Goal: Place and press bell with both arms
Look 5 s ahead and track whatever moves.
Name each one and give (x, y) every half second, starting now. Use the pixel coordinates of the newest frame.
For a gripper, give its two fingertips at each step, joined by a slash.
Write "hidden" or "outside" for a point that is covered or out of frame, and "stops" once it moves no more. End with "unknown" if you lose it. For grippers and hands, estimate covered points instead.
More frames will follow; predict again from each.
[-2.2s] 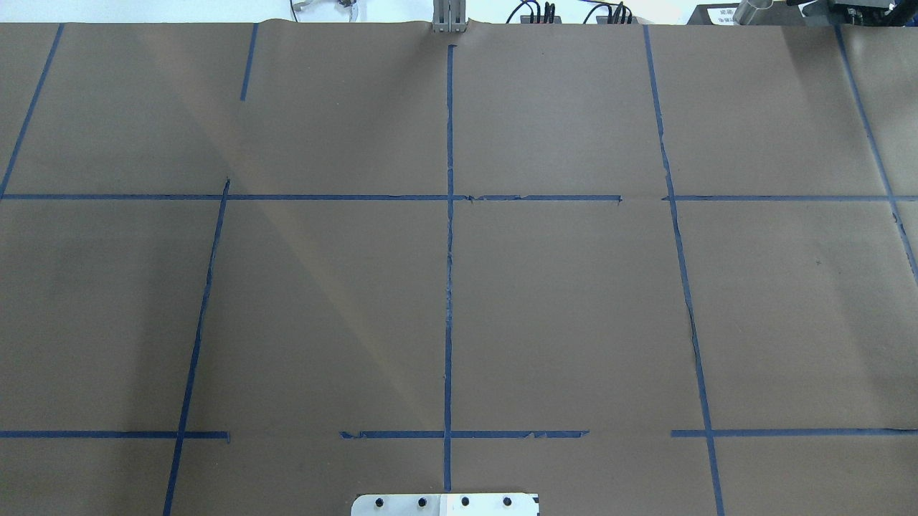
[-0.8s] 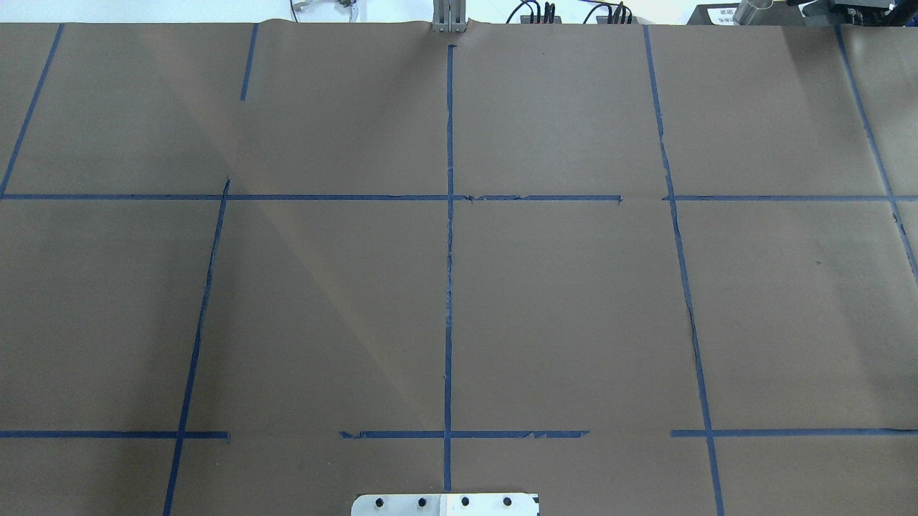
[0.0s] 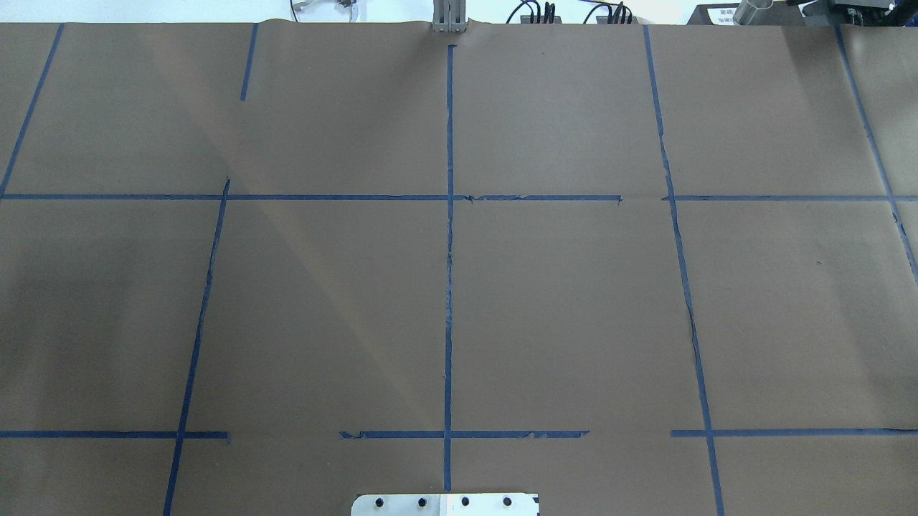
light blue call bell: hidden hidden hidden hidden hidden hidden hidden hidden hidden (108, 225) (281, 211)
robot's left gripper: outside outside outside outside outside outside outside outside outside/(7, 292) (93, 220)/(127, 224) (264, 216)/(301, 215)

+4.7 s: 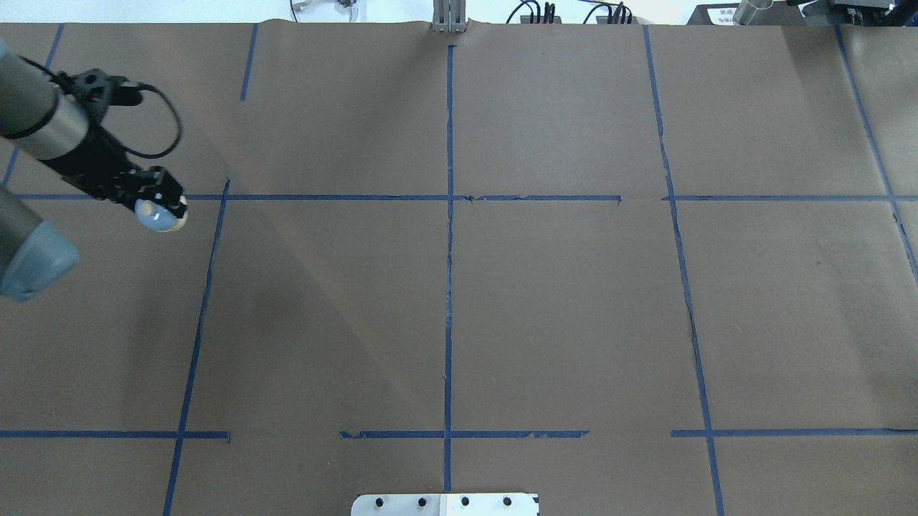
light blue call bell: (161, 212) (341, 211) (440, 206) (446, 212) stops
robot's left gripper: (148, 212)/(183, 215) (320, 215)/(358, 212) (425, 211)/(460, 204) (438, 219)/(472, 213) (434, 220)/(474, 214) (424, 204)/(474, 195) (355, 177)/(410, 175) (175, 166)/(232, 174) outside/(30, 166) outside outside
robot's right gripper: outside outside outside outside outside outside outside (907, 192)/outside (764, 177)/(816, 168) (610, 191)/(667, 188) (477, 187)/(534, 189)

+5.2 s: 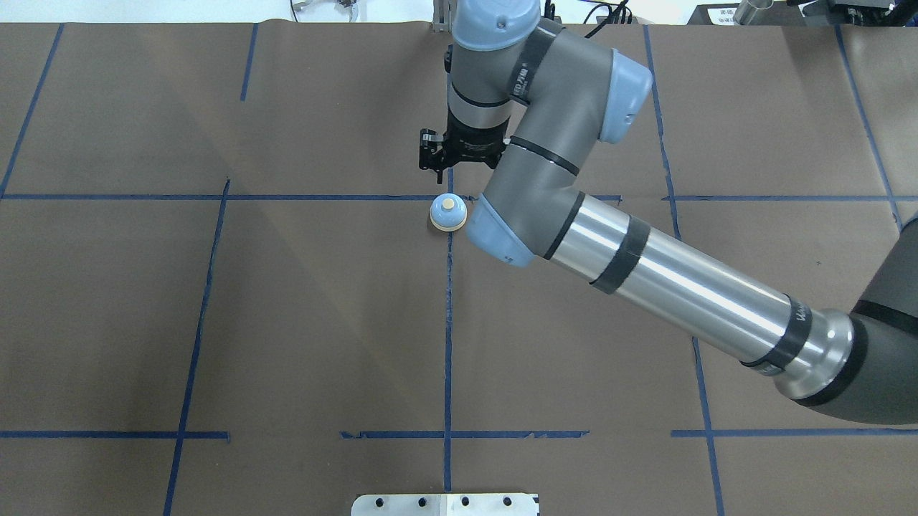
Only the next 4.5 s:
robot's right gripper: (445, 179)/(498, 181) (438, 184)/(454, 185) (449, 204)/(449, 204) (449, 207)/(449, 207) (442, 186)/(443, 186) (469, 155)/(495, 157) (624, 128)/(675, 121) (833, 159)/(884, 143) outside outside

